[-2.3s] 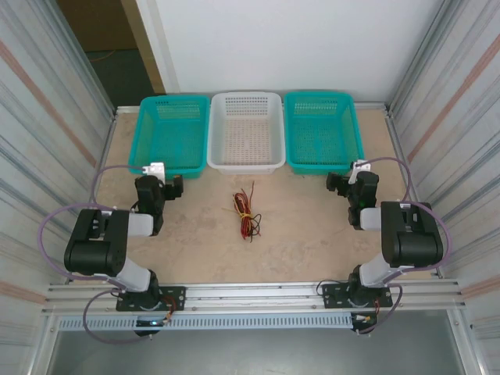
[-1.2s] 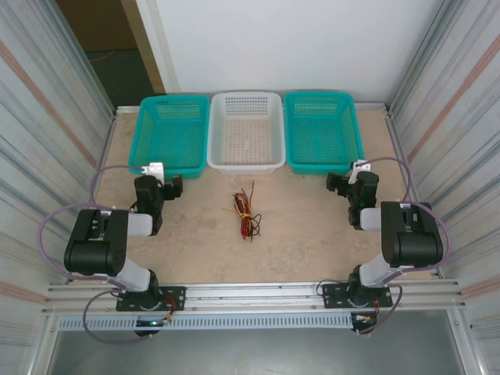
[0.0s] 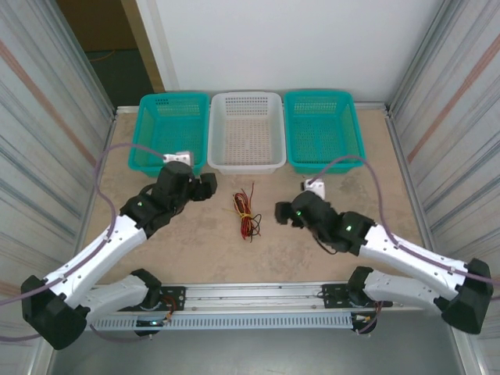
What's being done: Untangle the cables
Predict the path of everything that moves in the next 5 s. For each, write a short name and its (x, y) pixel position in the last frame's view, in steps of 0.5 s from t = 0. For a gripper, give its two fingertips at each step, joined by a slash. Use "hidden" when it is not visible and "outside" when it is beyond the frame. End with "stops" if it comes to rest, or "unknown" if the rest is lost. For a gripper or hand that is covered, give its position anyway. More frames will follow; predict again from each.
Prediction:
tangled cable bundle: (246, 214) (246, 214) (246, 215) (244, 213) (236, 219) (232, 227) (234, 226) (242, 212) (236, 180) (223, 147) (229, 180)
yellow cable: (244, 215) hidden hidden (238, 209) (229, 219) (224, 225) (228, 223) (238, 210) (239, 186) (236, 165) (246, 176)
black cable: (250, 220) (250, 220) (250, 220) (248, 217) (242, 223) (236, 231) (239, 231) (248, 220) (245, 186) (234, 151) (238, 188)
red cable: (245, 211) (245, 211) (245, 212) (242, 211) (233, 216) (230, 224) (232, 220) (239, 205) (231, 172) (216, 140) (224, 172)
robot's left gripper: (188, 179)/(211, 177) (189, 221)/(207, 216) (192, 227)/(210, 219) (203, 212)/(222, 201) (214, 219)/(230, 207) (220, 221)/(227, 214) (225, 212)/(227, 210) (238, 196)/(239, 195) (233, 148)/(234, 148) (210, 132)/(213, 132) (225, 171)/(227, 171)
robot's right gripper: (282, 205)/(311, 205) (237, 214)/(258, 208) (247, 203)/(248, 203) (245, 199)/(245, 199) (236, 211)/(236, 210) (229, 215)/(230, 214) (237, 203)/(238, 203) (265, 184)/(265, 184) (253, 188)/(253, 188) (273, 191)/(273, 191) (298, 161)/(299, 161)

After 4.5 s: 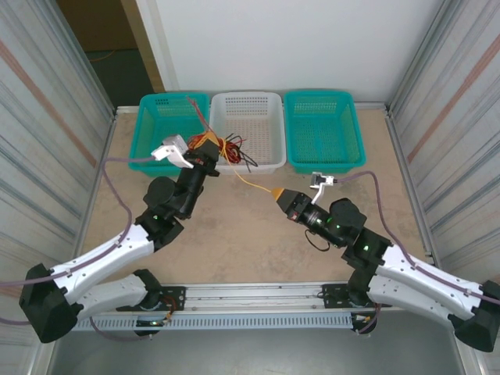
tangled cable bundle: (222, 147) (229, 183) (231, 198) (210, 180) (187, 179) (194, 203) (224, 217) (236, 221) (230, 221) (224, 220) (224, 220)
yellow cable: (235, 166) (247, 176) (250, 183) (239, 179) (261, 169) (330, 164) (344, 167) (340, 158) (333, 140) (326, 123) (329, 125)
black cable: (233, 152) (239, 191) (241, 208) (223, 187) (200, 180) (205, 205) (232, 220) (240, 224) (232, 222) (223, 220) (223, 220)
red cable: (215, 140) (225, 175) (228, 190) (205, 174) (180, 173) (189, 199) (222, 212) (235, 216) (231, 217) (226, 217) (226, 217)
robot's left gripper: (208, 134)/(211, 133) (227, 174)/(229, 175) (235, 190)/(236, 193) (195, 162)/(197, 163) (159, 162)/(162, 161) (169, 190)/(172, 188) (219, 207)/(223, 206) (218, 204)/(238, 198) (197, 208)/(219, 203) (191, 220)/(212, 213) (192, 216)/(211, 208)
robot's right gripper: (275, 190)/(275, 190) (301, 156)/(301, 156) (303, 143)/(303, 143) (294, 174)/(294, 174) (335, 164)/(335, 165) (395, 143)/(396, 143) (386, 145)/(386, 145) (363, 146)/(363, 146) (372, 122)/(372, 122) (383, 93)/(383, 93) (380, 95)/(381, 95)

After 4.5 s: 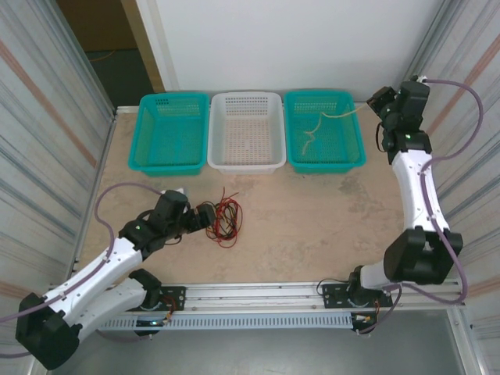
tangled cable bundle: (224, 220) (224, 220) (224, 220) (224, 220) (225, 220) (233, 219) (241, 216) (249, 208) stops
yellow cable: (326, 123) (329, 126) (333, 129) (336, 131) stops
black cable: (223, 220) (223, 220) (223, 220) (223, 220) (224, 220) (232, 217) (241, 210) (250, 198) (251, 195) (250, 189) (233, 171)
red cable: (226, 217) (226, 217) (226, 217) (226, 217) (226, 217) (233, 217) (240, 214) (247, 207) stops
robot's left gripper: (191, 220)/(212, 213) (192, 216)/(211, 208) (190, 220)/(209, 211) (198, 220)/(212, 213) (197, 226)/(211, 218) (198, 220)/(212, 213) (209, 202)/(225, 200) (215, 195)/(232, 198) (230, 192)/(247, 199) (240, 187)/(246, 190) (236, 184)/(236, 185)
robot's right gripper: (383, 93)/(383, 93) (381, 95)/(381, 95) (370, 117)/(379, 130) (299, 158)/(317, 163) (233, 202)/(250, 200) (239, 217)/(240, 217) (246, 191)/(247, 191) (256, 181)/(256, 181) (256, 180)/(257, 180) (256, 178)/(257, 178) (258, 165)/(270, 159)

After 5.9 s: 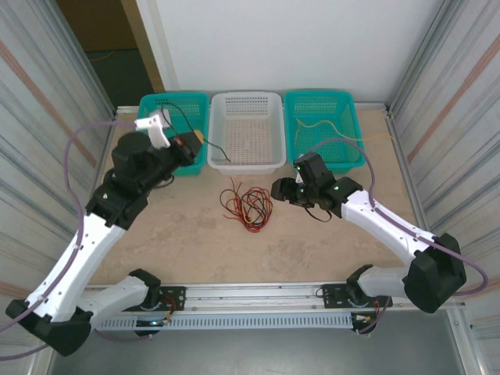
black cable: (190, 129) (215, 129) (242, 129) (247, 130) stops
red cable: (246, 205) (246, 205) (246, 205) (246, 205) (246, 205) (246, 205) (245, 205) (246, 195) (243, 188) (238, 189) (237, 192)
robot's left gripper: (201, 135)/(201, 135) (234, 77)/(237, 75) (218, 129)/(242, 123) (196, 191)/(215, 189) (198, 215)/(212, 211) (198, 215)/(210, 210) (192, 217)/(204, 212) (198, 200)/(212, 198) (228, 196)/(239, 206) (229, 190)/(237, 199) (234, 193)/(235, 193)
robot's right gripper: (274, 192)/(289, 195) (278, 197)/(293, 200) (292, 192)/(306, 197) (276, 201)/(290, 204) (254, 210)/(264, 209) (237, 214)/(247, 210) (236, 214)/(237, 214) (247, 178)/(247, 178) (239, 176)/(239, 176) (231, 184)/(231, 183) (229, 184)/(235, 180)

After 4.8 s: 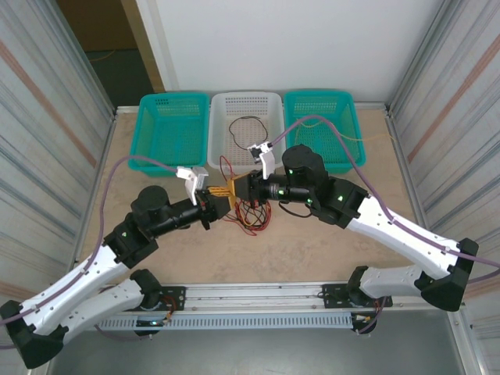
red cable: (237, 191) (238, 193) (242, 195) (236, 188) (230, 181) (245, 184) (251, 195) (250, 196) (209, 170) (168, 143) (172, 144)
robot's left gripper: (234, 193)/(236, 196) (236, 196)/(236, 196) (240, 203)/(240, 204) (237, 199)/(237, 200) (216, 180)/(216, 180) (240, 179)/(241, 179) (248, 197)/(248, 197) (246, 200)/(246, 201) (213, 182)/(214, 182) (175, 148)/(175, 148) (151, 98)/(152, 98)
robot's right gripper: (229, 184)/(229, 184) (253, 167)/(268, 166) (243, 193)/(253, 194) (247, 192)/(247, 192) (257, 181)/(259, 182) (255, 173)/(266, 176) (246, 188)/(251, 190) (246, 192)/(246, 192) (260, 183)/(260, 183) (265, 180)/(274, 185) (275, 190)/(287, 193)

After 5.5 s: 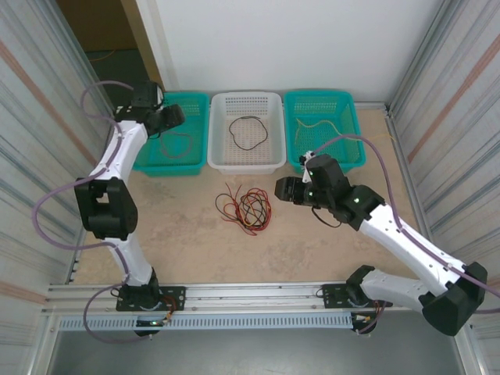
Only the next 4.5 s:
robot's left gripper: (162, 124)/(179, 117) (189, 140)/(206, 135) (204, 145)/(220, 141) (205, 146)/(221, 142) (185, 139)/(204, 137) (192, 197)/(210, 196) (194, 205)/(209, 202) (191, 207)/(207, 204) (190, 210)/(205, 207) (184, 212)/(199, 209)
robot's right gripper: (277, 187)/(291, 189) (269, 196)/(283, 196) (268, 199)/(282, 198) (268, 198)/(283, 198) (272, 199)/(286, 199) (283, 181)/(298, 181) (259, 211)/(269, 209) (247, 214)/(255, 212) (240, 215)/(250, 211) (234, 215)/(240, 212)

